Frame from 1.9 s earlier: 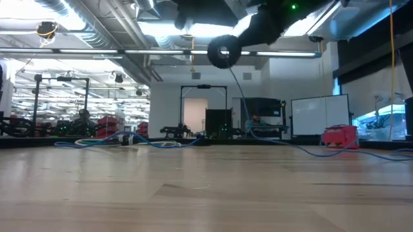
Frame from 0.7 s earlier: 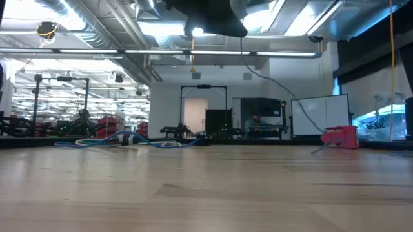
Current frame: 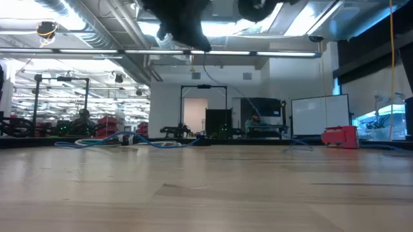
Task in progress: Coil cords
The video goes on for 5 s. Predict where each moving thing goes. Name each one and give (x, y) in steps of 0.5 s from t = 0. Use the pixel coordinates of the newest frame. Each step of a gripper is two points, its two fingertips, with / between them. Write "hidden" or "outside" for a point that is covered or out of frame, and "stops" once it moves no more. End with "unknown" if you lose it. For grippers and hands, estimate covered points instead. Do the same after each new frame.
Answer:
long blue cord: (289, 138) (288, 128) (288, 134) (288, 135) (286, 130) (281, 116) (280, 99) (289, 94) (297, 91) (300, 92) (303, 99)
black round spool: (257, 3) (245, 48) (221, 34) hidden hidden hidden hidden (241, 33) (220, 23) hidden hidden
robot's left gripper: (210, 49)/(210, 49) (212, 20)/(212, 20) (231, 11)/(231, 11) (243, 26)/(243, 26) (242, 33)/(242, 33) (235, 44)/(236, 44) (203, 36)/(203, 36) (204, 16)/(204, 16) (218, 4)/(218, 4) (228, 9)/(228, 9) (229, 7)/(229, 7)
robot's right gripper: (263, 1)/(263, 1) (251, 42)/(251, 42) (228, 29)/(229, 29) outside outside outside outside (250, 32)/(250, 32) (227, 21)/(227, 21) outside outside

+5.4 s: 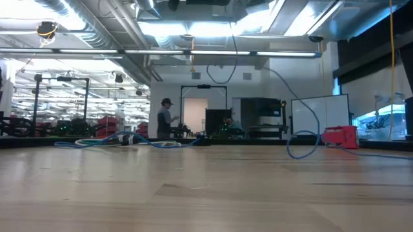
long blue cord: (305, 105) (290, 114) (279, 118) (280, 119) (281, 118) (286, 115) (295, 108) (305, 101) (304, 105) (304, 109) (304, 111)
black round spool: hidden hidden (243, 14) (222, 36) hidden hidden hidden hidden hidden hidden hidden
robot's left gripper: (228, 12)/(228, 11) (208, 29)/(208, 29) (195, 14)/(195, 14) (203, 8)/(203, 8) (224, 16)/(224, 16) (222, 13)/(222, 13) (224, 15)/(224, 15) (222, 20)/(222, 20) (235, 29)/(239, 26) (242, 24)/(248, 21) (245, 25)/(250, 23)
robot's right gripper: outside outside outside (229, 34)/(229, 34) (210, 14)/(210, 14) outside outside outside outside outside outside

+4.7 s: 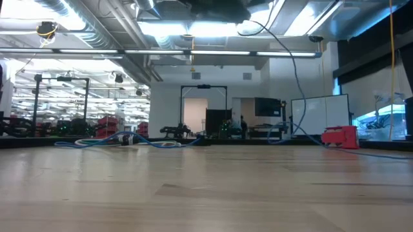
long blue cord: (304, 111) (303, 110) (303, 110) (302, 110) (299, 131) (299, 138) (313, 136) (320, 130) (325, 126) (325, 126) (319, 127)
robot's left gripper: (245, 18)/(250, 16) (249, 15)/(255, 13) (243, 30)/(248, 29) (242, 42)/(243, 42) (228, 70)/(228, 70) (216, 78)/(220, 76) (243, 12)/(248, 4) outside outside outside (277, 0)/(277, 0)

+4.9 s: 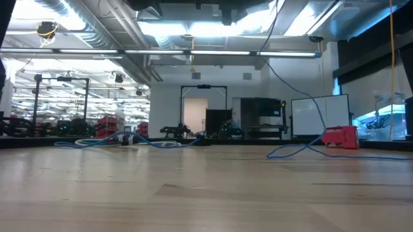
long blue cord: (324, 126) (299, 130) (283, 131) (283, 128) (286, 125) (290, 121) (296, 114) (303, 101) (294, 84) (284, 115) (274, 138)
black round spool: hidden hidden hidden (234, 12) (217, 15) hidden hidden hidden hidden (240, 17) (219, 15)
robot's left gripper: outside (234, 22)/(235, 22) (204, 21)/(204, 21) outside outside outside (235, 0)/outside (230, 12)/(230, 12) (212, 0)/(213, 0) outside outside
robot's right gripper: outside outside outside (243, 18)/(243, 18) outside outside outside outside outside (247, 13)/(247, 13) (228, 9)/(229, 9)

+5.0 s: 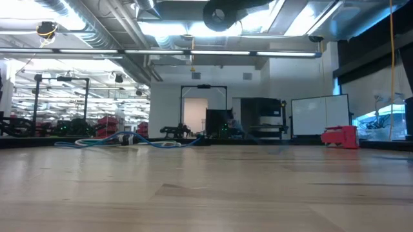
long blue cord: (274, 138) (298, 135) (305, 134) (301, 133) (301, 133) (301, 133) (300, 135) (296, 142) (288, 136) (283, 129) (285, 126)
black round spool: (219, 15) hidden hidden (232, 1) (232, 1) (232, 1) (232, 1) hidden hidden (246, 28) (229, 58)
robot's left gripper: outside (217, 1)/(217, 1) (227, 20)/(228, 16) (225, 34)/(227, 23) (246, 48)/(249, 33) (262, 47)/(266, 33) (264, 42)/(266, 37) (250, 65)/(250, 65) (209, 57)/(209, 57) (201, 47)/(201, 47) (214, 19)/(214, 19)
robot's right gripper: (228, 9)/(229, 9) outside outside outside outside outside outside outside outside (257, 18)/(257, 18) (236, 54)/(236, 54)

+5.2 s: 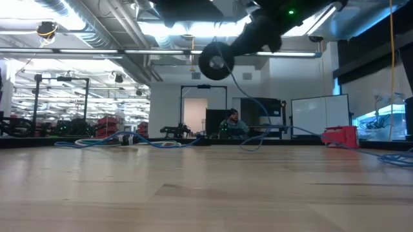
long blue cord: (285, 126) (287, 125) (290, 122) (289, 116) (286, 114) (272, 120) (256, 128) (239, 136) (237, 136) (242, 133) (248, 132)
black round spool: (216, 61) (209, 13) hidden hidden hidden hidden hidden (247, 0) (236, 24) (217, 35) (205, 26)
robot's left gripper: (222, 17)/(222, 17) (224, 17)/(224, 17) (225, 24)/(225, 24) (227, 24)/(228, 23) (242, 24)/(247, 15) (250, 21)/(253, 15) (245, 38)/(245, 38) (201, 36)/(201, 36) (201, 23)/(201, 23) (217, 6)/(217, 6) (224, 7)/(224, 7)
robot's right gripper: (225, 54)/(225, 54) (211, 2)/(211, 3) outside outside outside outside outside outside (246, 23)/(246, 23) (225, 35)/(225, 35) (213, 4)/(213, 4)

